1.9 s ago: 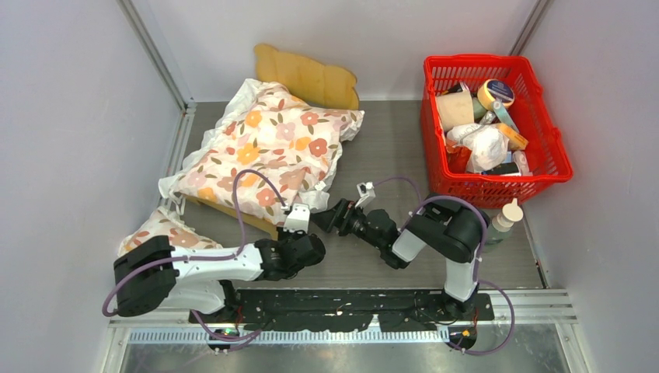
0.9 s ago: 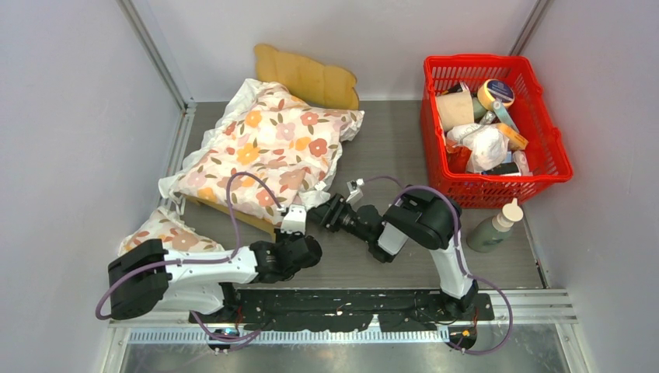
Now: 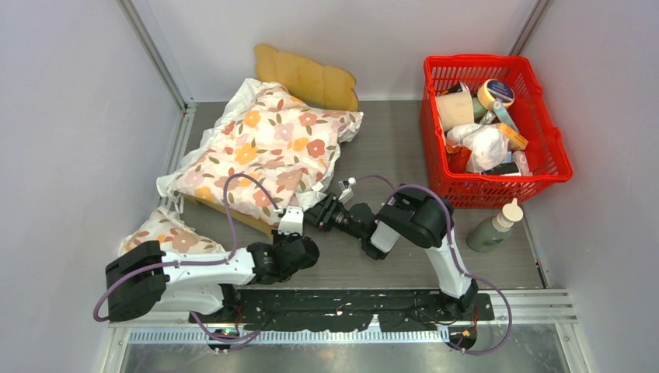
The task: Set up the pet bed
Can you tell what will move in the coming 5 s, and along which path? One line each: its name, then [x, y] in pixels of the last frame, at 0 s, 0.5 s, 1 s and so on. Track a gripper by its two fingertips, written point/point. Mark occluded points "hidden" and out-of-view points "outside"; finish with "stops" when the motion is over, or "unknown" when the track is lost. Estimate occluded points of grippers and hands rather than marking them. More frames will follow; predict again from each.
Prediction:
robot's left gripper: [292, 238]/[292, 238] [292, 238]/[292, 238] [292, 238]/[292, 238] [287, 240]/[287, 240] [285, 237]/[291, 238] [288, 234]/[306, 241] [287, 230]/[309, 234] [288, 231]/[305, 231] [297, 226]/[297, 226] [285, 228]/[285, 228] [279, 229]/[279, 229]
robot's right gripper: [295, 213]/[298, 215] [293, 215]/[296, 217] [294, 217]/[294, 217] [311, 210]/[311, 210] [309, 203]/[309, 203] [306, 207]/[306, 207] [305, 208]/[305, 209] [305, 209]/[306, 209] [305, 209]/[305, 209] [309, 209]/[309, 209] [304, 204]/[304, 204]

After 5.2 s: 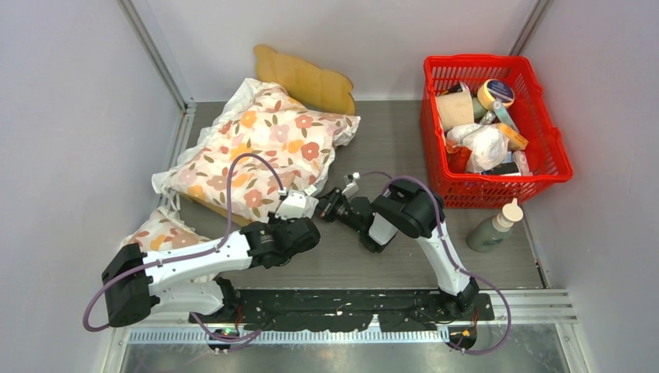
robot's left gripper: [279, 229]/[279, 229] [277, 229]/[277, 229] [274, 227]/[274, 227] [277, 223]/[277, 223] [278, 225]/[278, 225] [285, 214]/[285, 214] [287, 216]/[290, 216] [271, 227]/[282, 231] [248, 199]/[264, 202] [234, 197]/[258, 200] [247, 220]/[267, 223]
robot's right gripper: [303, 202]/[303, 203] [305, 202]/[305, 202] [312, 205]/[312, 205] [318, 226]/[318, 226] [325, 236]/[325, 236] [324, 239]/[324, 239] [319, 244]/[320, 244] [317, 245]/[317, 245] [309, 254]/[328, 245] [308, 230]/[329, 223] [297, 243]/[306, 234]

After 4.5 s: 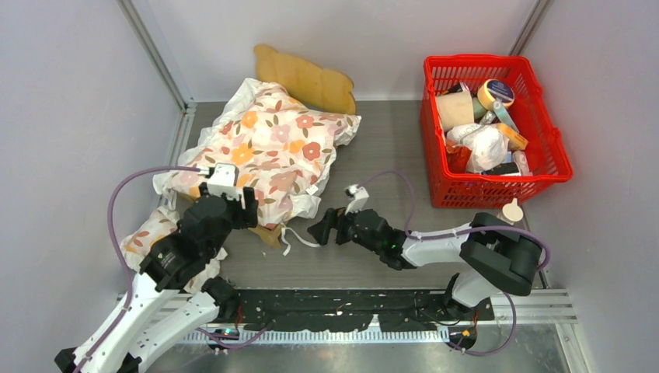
robot's left gripper: [234, 197]/[258, 200] [247, 219]/[266, 223] [258, 231]/[275, 235] [255, 234]/[272, 234] [250, 234]/[268, 233] [251, 233]/[268, 233] [262, 239]/[280, 242] [272, 243]/[284, 245] [282, 243]/[290, 246] [280, 238]/[280, 238] [276, 232]/[276, 232]
robot's right gripper: [309, 229]/[330, 223] [297, 243]/[306, 233] [292, 240]/[303, 230] [291, 239]/[302, 230] [284, 246]/[294, 237] [287, 243]/[289, 241] [277, 236]/[278, 236] [276, 236]/[276, 235] [279, 236]/[279, 236] [281, 235]/[286, 231] [291, 238]/[300, 229]

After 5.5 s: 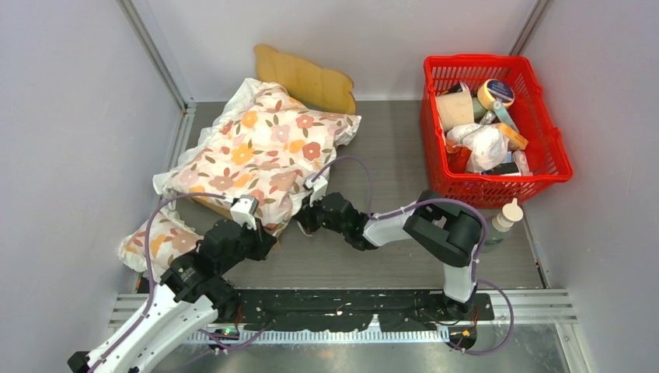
large floral cushion: [258, 152] [258, 152] [258, 152] [258, 152] [258, 152] [258, 152] [258, 153] [258, 158] [269, 163] [283, 167] [282, 168]
wooden pet bed frame: [267, 147] [267, 147] [267, 147] [267, 147] [267, 147] [267, 147] [267, 148] [267, 153] [279, 158] [294, 163] [294, 164]
robot's left gripper: [276, 238]/[276, 238] [261, 236]/[261, 236] [261, 234]/[261, 234] [236, 215]/[249, 214] [213, 216]/[232, 209] [215, 220]/[234, 206] [235, 224]/[245, 214] [238, 218]/[239, 216] [237, 228]/[239, 227] [214, 200]/[221, 198] [207, 165]/[233, 161]
robot's right gripper: [295, 214]/[296, 214] [293, 216]/[294, 216] [297, 221]/[297, 221] [300, 209]/[311, 206] [294, 234]/[304, 228] [306, 184]/[324, 174] [334, 146]/[354, 138] [344, 124]/[369, 115] [341, 106]/[361, 96] [364, 114]/[367, 113] [370, 125]/[374, 125]

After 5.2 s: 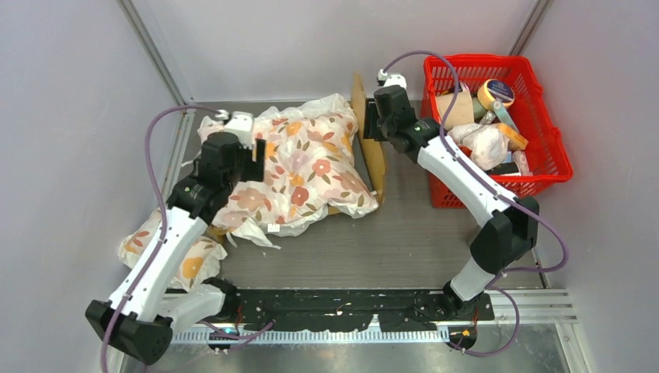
robot's left gripper: [236, 158]/[262, 162] [337, 179]/[345, 206] [361, 196]/[362, 197] [346, 165]/[346, 165] [340, 161]/[340, 161] [338, 159]/[338, 159] [309, 143]/[318, 154] [332, 172]/[342, 192] [339, 162]/[353, 181] [342, 165]/[342, 165] [335, 159]/[335, 159]
robot's right gripper: [366, 129]/[382, 128] [395, 155]/[415, 152] [401, 194]/[418, 188] [384, 207]/[390, 204] [359, 196]/[365, 192] [344, 178]/[352, 174] [338, 158]/[339, 158] [336, 158]/[336, 158] [334, 157]/[334, 157] [340, 157]/[347, 155] [356, 165]/[366, 160]

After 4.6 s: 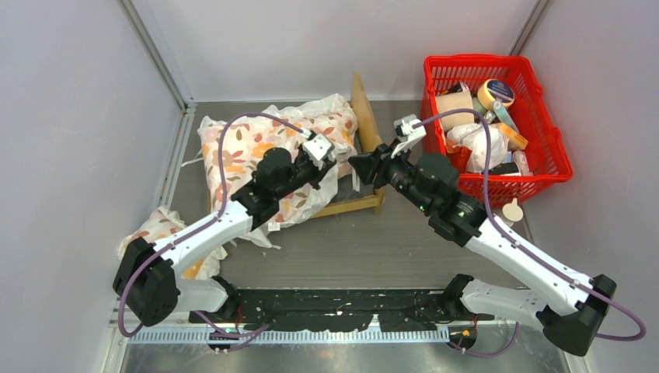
robot's left gripper: [336, 160]/[336, 160] [335, 161]/[335, 161] [333, 167]/[333, 168] [331, 172]/[331, 172] [329, 182]/[330, 182] stops
robot's right gripper: [350, 159]/[359, 155] [353, 171]/[364, 165] [355, 166]/[356, 165] [360, 149]/[360, 148] [363, 160]/[363, 160] [338, 133]/[349, 125] [358, 172]/[371, 162] [347, 193]/[357, 184] [345, 190]/[354, 183] [356, 183]/[357, 183] [353, 189]/[354, 188]

